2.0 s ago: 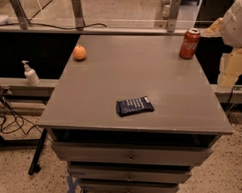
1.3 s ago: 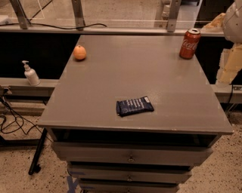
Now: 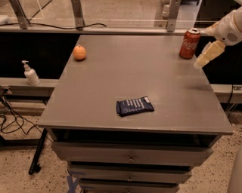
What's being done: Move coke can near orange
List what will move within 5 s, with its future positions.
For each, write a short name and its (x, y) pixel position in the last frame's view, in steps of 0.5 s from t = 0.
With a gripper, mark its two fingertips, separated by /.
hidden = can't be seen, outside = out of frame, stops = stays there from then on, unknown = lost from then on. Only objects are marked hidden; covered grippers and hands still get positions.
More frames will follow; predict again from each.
red Coca-Cola can: (190, 44) (190, 44) (190, 44) (190, 44) (190, 44) (189, 44) (185, 43) (181, 44) (183, 43) (180, 43) (169, 44)
robot gripper: (196, 66)/(200, 31) (192, 63)/(200, 36) (188, 59)/(197, 35) (185, 60)/(194, 37) (184, 58)/(191, 39) (178, 53)/(186, 37) (171, 49)/(179, 35) (173, 47)/(176, 39) (175, 46)/(178, 38) (172, 46)/(176, 38) (162, 49)/(166, 39)

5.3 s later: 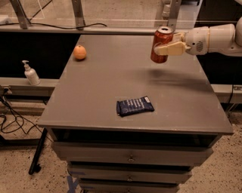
red Coca-Cola can: (162, 45) (157, 43) (147, 38) (130, 38) (118, 40) (110, 40) (103, 40) (101, 41) (99, 42) (97, 45) (95, 47)
robot gripper: (155, 51)/(159, 40) (150, 49)/(154, 38) (140, 44)/(144, 34) (122, 43)/(126, 33) (110, 46)/(115, 36) (103, 46)/(106, 36) (96, 46)/(100, 36) (94, 46)/(98, 37) (92, 47)/(96, 38) (91, 49)/(94, 41) (88, 52)/(92, 43)

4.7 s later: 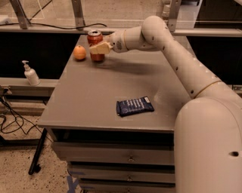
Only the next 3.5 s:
robot gripper: (90, 50)/(93, 41) (89, 52)/(92, 43) (89, 53)/(92, 43) (89, 56)/(93, 42) (90, 61)/(94, 41) (103, 56)/(108, 36) (125, 46)/(132, 28) (146, 34)/(156, 13)

